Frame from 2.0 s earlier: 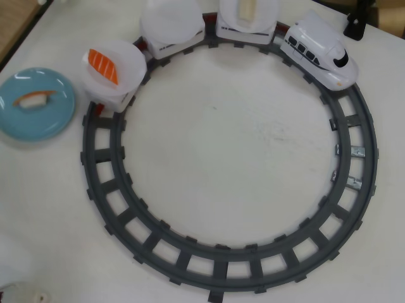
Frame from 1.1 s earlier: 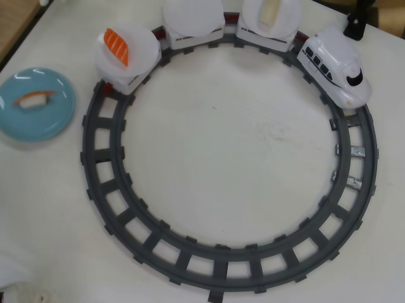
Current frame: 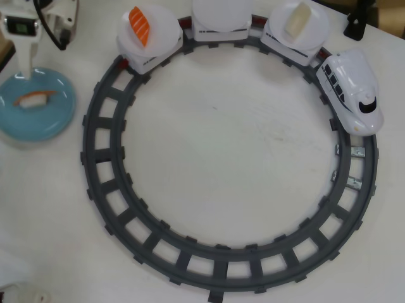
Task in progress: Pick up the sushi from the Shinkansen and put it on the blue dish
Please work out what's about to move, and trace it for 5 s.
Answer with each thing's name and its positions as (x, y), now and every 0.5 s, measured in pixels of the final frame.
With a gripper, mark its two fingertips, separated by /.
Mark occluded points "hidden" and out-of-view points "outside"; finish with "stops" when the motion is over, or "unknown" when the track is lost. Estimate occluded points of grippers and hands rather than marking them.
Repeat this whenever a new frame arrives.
orange-topped shrimp sushi: (34, 99) (34, 99) (34, 99) (34, 99) (94, 73) (153, 46) (221, 40) (288, 33) (322, 35) (334, 43) (344, 52)
pale cream sushi: (297, 22) (308, 28) (320, 36) (330, 45) (339, 54) (349, 63) (355, 75) (362, 86) (367, 99) (371, 112) (374, 125)
striped salmon sushi: (139, 27) (150, 19) (163, 13) (176, 8) (189, 6) (202, 4) (215, 3) (228, 3) (241, 3) (254, 4) (268, 6)
white toy Shinkansen train: (254, 44) (263, 47) (273, 52) (283, 58) (292, 65) (302, 73) (310, 81) (318, 90) (325, 99) (331, 109) (335, 120)
right gripper: (27, 80)/(30, 58) (44, 105)/(38, 83) (52, 110)/(41, 91) (44, 112)/(39, 93) (107, 80)/(97, 63) (170, 48)/(155, 34) (236, 35)/(217, 28) (302, 23)/(278, 21) (268, 40)/(247, 34) (167, 77)/(154, 60) (30, 16)/(37, 5)

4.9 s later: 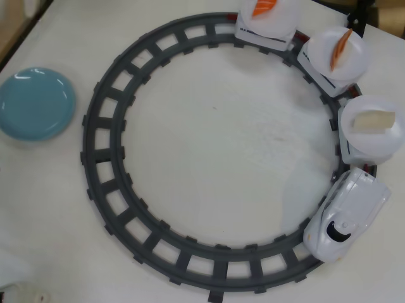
orange-topped shrimp sushi: (342, 50) (351, 61) (359, 73) (364, 86) (369, 99) (374, 112) (376, 125) (377, 138) (377, 153) (374, 166) (371, 180)
pale cream sushi: (373, 122) (375, 136) (375, 150) (371, 163) (368, 177) (364, 190) (359, 202) (352, 214) (342, 225) (331, 235) (320, 244)
striped salmon sushi: (265, 6) (280, 8) (294, 11) (306, 18) (318, 25) (330, 32) (340, 41) (350, 51) (358, 63) (366, 75) (372, 88)
white toy Shinkansen train: (334, 118) (338, 129) (340, 140) (340, 151) (339, 161) (338, 172) (335, 182) (331, 192) (325, 201) (318, 210) (310, 219)
right gripper: (30, 16)/(37, 5) outside outside outside outside (80, 27)/(87, 27) stops
left gripper: outside outside outside outside outside outside outside outside outside (164, 144)/(158, 153) (252, 182)/(232, 195)

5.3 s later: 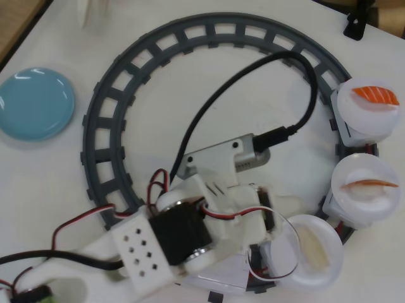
orange-topped shrimp sushi: (368, 188) (363, 201) (355, 214) (346, 225) (336, 234) (325, 243) (310, 251) (297, 258) (282, 263) (264, 266) (248, 268)
pale cream sushi: (313, 249) hidden hidden hidden hidden (187, 152) (101, 104) (49, 88) (15, 86) (19, 88) (16, 85)
striped salmon sushi: (376, 96) (380, 110) (383, 124) (385, 138) (384, 151) (383, 165) (379, 180) (375, 194) (368, 208) (359, 221) (349, 233)
white toy Shinkansen train: (305, 223) (296, 230) (285, 236) (274, 240) (263, 242) (251, 244) (238, 244) (227, 243) (214, 241) (202, 238) (191, 234)
left gripper: (305, 205)/(276, 220) (315, 245)/(285, 251) (306, 250)/(278, 256) (285, 259)/(268, 261) (247, 216)/(232, 221) (192, 144)/(177, 153) (100, 91)/(90, 106) (43, 78)/(36, 97) (9, 76)/(6, 97) (11, 78)/(8, 99) outside

